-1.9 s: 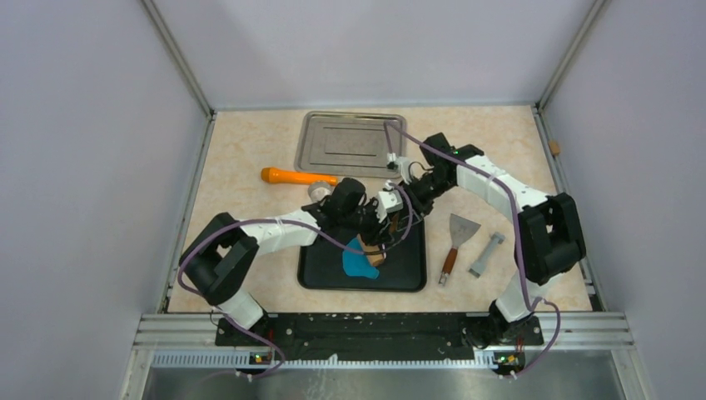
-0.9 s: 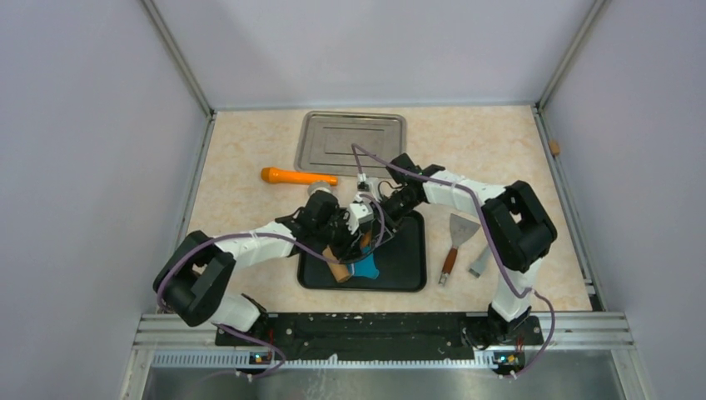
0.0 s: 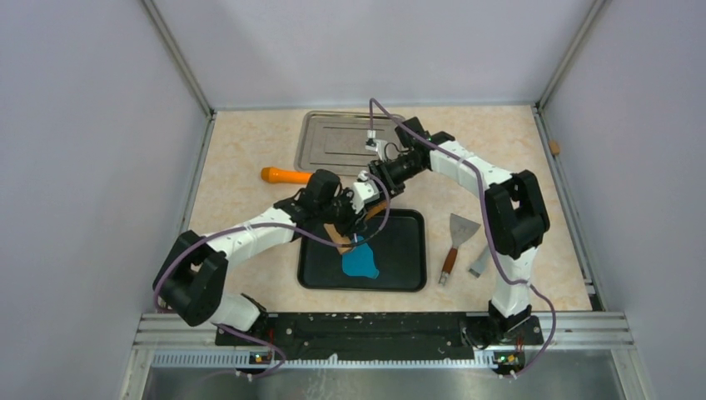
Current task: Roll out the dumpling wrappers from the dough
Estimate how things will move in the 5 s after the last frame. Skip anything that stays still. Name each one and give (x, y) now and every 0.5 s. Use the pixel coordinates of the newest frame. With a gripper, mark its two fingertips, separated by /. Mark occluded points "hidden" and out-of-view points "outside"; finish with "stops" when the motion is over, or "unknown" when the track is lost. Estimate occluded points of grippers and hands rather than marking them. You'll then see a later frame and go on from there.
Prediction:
wooden roller: (353, 227) (361, 225) (374, 216) (387, 207) (381, 216) (370, 230) (359, 237) (354, 218) (364, 250) (363, 247) (362, 243)
robot's left gripper: (362, 219)/(366, 227) (371, 217)/(375, 224) (372, 215)/(376, 222) (308, 181)/(328, 194) (291, 227)/(308, 228) (303, 233)/(307, 232) stops
robot's right gripper: (366, 208)/(373, 205) (371, 210)/(376, 208) (373, 211)/(377, 210) (397, 194)/(399, 189) (384, 228)/(381, 219) (367, 235)/(363, 227) (364, 242)/(360, 234) (354, 222)/(350, 213) (366, 253)/(363, 245) (368, 250)/(364, 242) (366, 244)/(363, 236)

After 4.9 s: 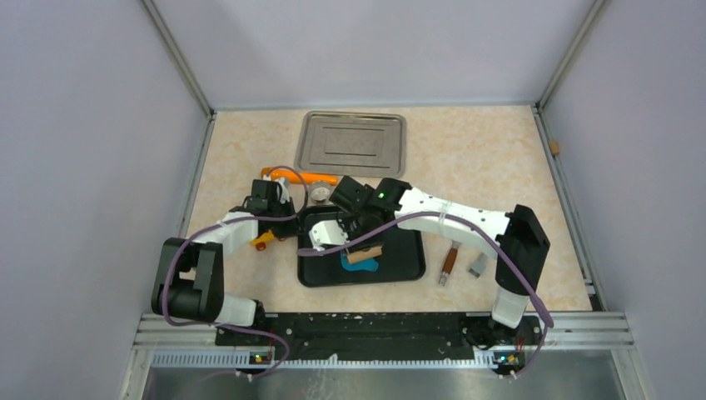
wooden roller: (362, 244) (361, 238) (361, 233) (358, 231) (357, 239) (379, 238) (393, 219) (387, 221) (377, 242) (365, 245) (370, 241)
robot's right gripper: (366, 245)/(363, 236) (365, 238)/(363, 230) (365, 230)/(363, 221) (363, 229)/(363, 221) (357, 214)/(362, 210) (382, 228)/(388, 228) (403, 210)/(409, 210) (384, 218)/(389, 219) (383, 229)/(389, 230) (357, 234)/(362, 234) (382, 229)/(387, 229)

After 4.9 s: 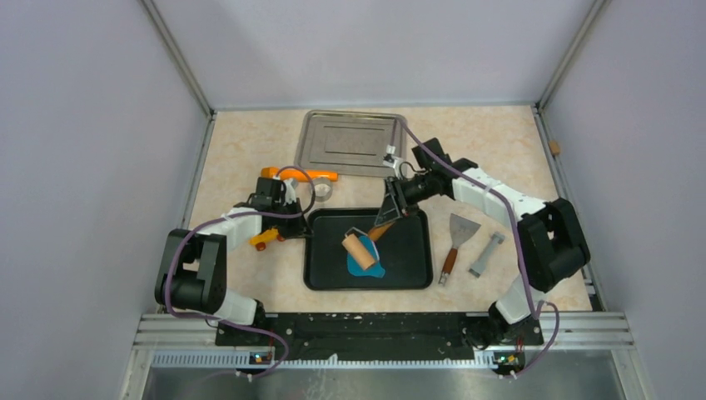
wooden roller: (371, 241) (367, 245) (364, 249) (368, 248) (375, 245) (387, 237) (392, 232) (378, 243) (364, 254) (351, 249) (381, 211)
robot's right gripper: (376, 224)/(380, 224) (384, 238)/(389, 239) (366, 232)/(370, 231) (369, 207)/(373, 205) (382, 226)/(388, 226) (391, 220)/(397, 219) (394, 208)/(399, 205) (370, 221)/(374, 219) (360, 235)/(364, 233) (345, 232)/(348, 230) (378, 185)/(381, 182)

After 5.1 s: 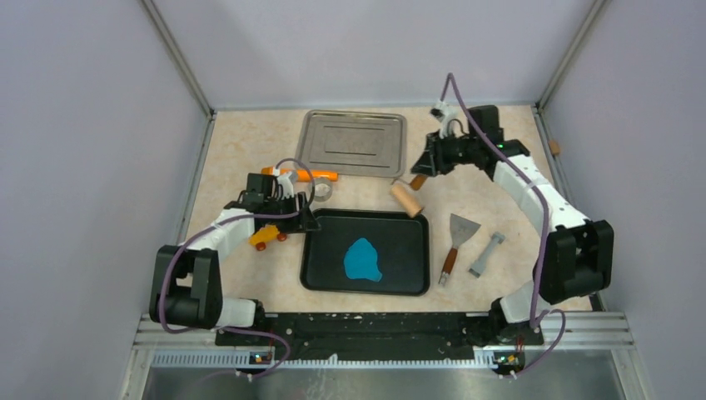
wooden roller: (411, 192) (457, 202) (449, 199) (448, 204) stops
metal ring cutter: (321, 189) (321, 189) (321, 189) (321, 189) (321, 189) (321, 189) (323, 189) (325, 187) (355, 229) (366, 258) (364, 258)
robot's left gripper: (307, 229)/(320, 227) (306, 225)/(319, 223) (301, 221)/(312, 219) (279, 204)/(293, 201) (260, 183)/(274, 183) (309, 182)/(319, 183) (312, 185)/(313, 185) (312, 169)/(312, 169) (350, 230)/(350, 230) (359, 248)/(359, 248) (358, 245)/(358, 245)
robot's right gripper: (411, 170)/(416, 168) (458, 180)/(465, 179) (455, 180)/(467, 181) (476, 187)/(503, 188) (482, 173)/(501, 170) (487, 192)/(495, 190) (485, 197)/(494, 196) (464, 194)/(468, 192) (428, 204)/(432, 203) (428, 218)/(432, 217) (429, 217)/(434, 216)

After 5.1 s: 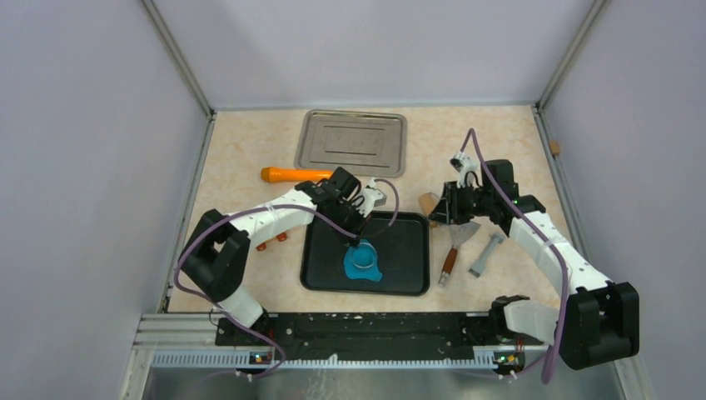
robot's left gripper: (358, 246)/(358, 246) (356, 247)/(356, 247) (354, 245)/(358, 249) (341, 236)/(351, 240) (342, 254)/(348, 253) (347, 251)/(350, 250) (349, 255)/(352, 254) (349, 258)/(350, 258) stops
robot's right gripper: (429, 217)/(434, 216) (429, 219)/(434, 218) (424, 221)/(435, 219) (397, 241)/(406, 238) (382, 256)/(388, 255) (374, 253)/(379, 253) (372, 256)/(376, 256) stops

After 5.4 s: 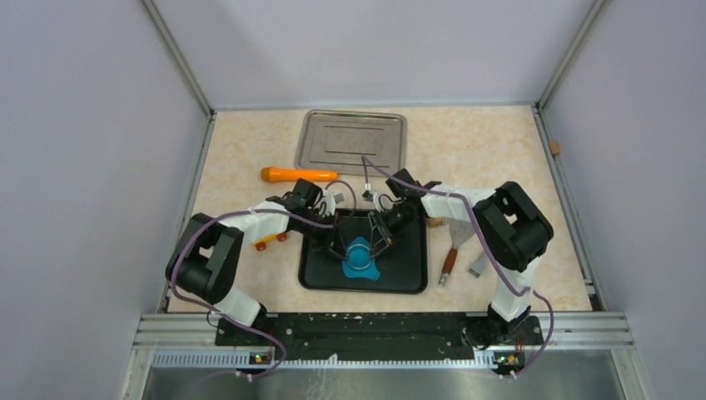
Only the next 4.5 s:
robot's left gripper: (346, 256)/(346, 256) (337, 224)/(348, 228) (345, 227)/(350, 231) (348, 233)/(353, 236) (350, 238)/(353, 240) stops
robot's right gripper: (371, 255)/(372, 255) (371, 220)/(372, 213) (358, 257)/(355, 251) (363, 261)/(359, 256) (361, 260)/(358, 255) (361, 259)/(360, 258) (360, 259)/(360, 259) (358, 261)/(358, 261) (354, 263)/(354, 263) (349, 264)/(349, 264)

